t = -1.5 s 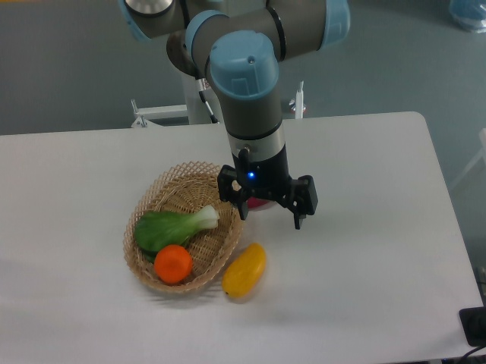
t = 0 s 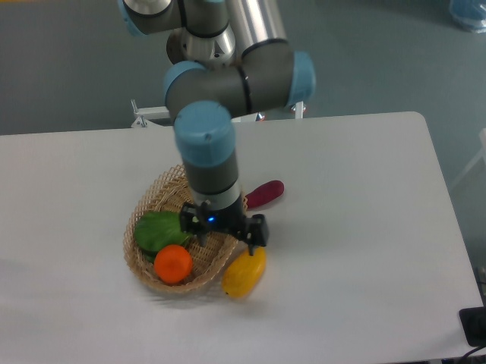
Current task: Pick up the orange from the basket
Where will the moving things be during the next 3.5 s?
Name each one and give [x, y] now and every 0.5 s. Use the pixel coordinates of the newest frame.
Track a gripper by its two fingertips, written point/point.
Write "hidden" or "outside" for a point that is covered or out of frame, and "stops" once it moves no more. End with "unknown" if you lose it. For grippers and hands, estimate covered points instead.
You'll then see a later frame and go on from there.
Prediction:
orange: [173, 264] [173, 264] [173, 264] [172, 265] [171, 265] [190, 258] [233, 242] [267, 230]
gripper: [254, 252]/[208, 245] [196, 258]/[155, 246] [193, 263]/[153, 251] [192, 267]/[152, 255] [187, 267]/[157, 257] [185, 268]/[157, 259] [211, 262]/[182, 251] [300, 228]/[268, 214]

